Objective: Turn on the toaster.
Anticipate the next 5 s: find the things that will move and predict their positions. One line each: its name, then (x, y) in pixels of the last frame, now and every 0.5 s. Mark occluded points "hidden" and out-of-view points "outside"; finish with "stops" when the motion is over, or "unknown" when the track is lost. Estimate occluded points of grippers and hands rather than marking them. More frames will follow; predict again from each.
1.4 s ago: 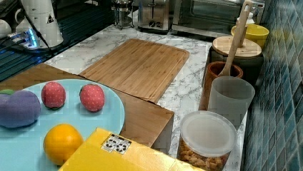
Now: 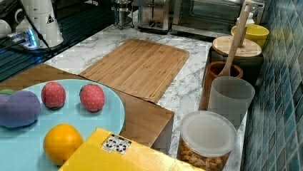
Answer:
black toaster lever: (151, 5) (151, 5) (151, 5) (151, 5) (151, 5) (151, 7) (151, 10) (151, 13) (151, 16) stops

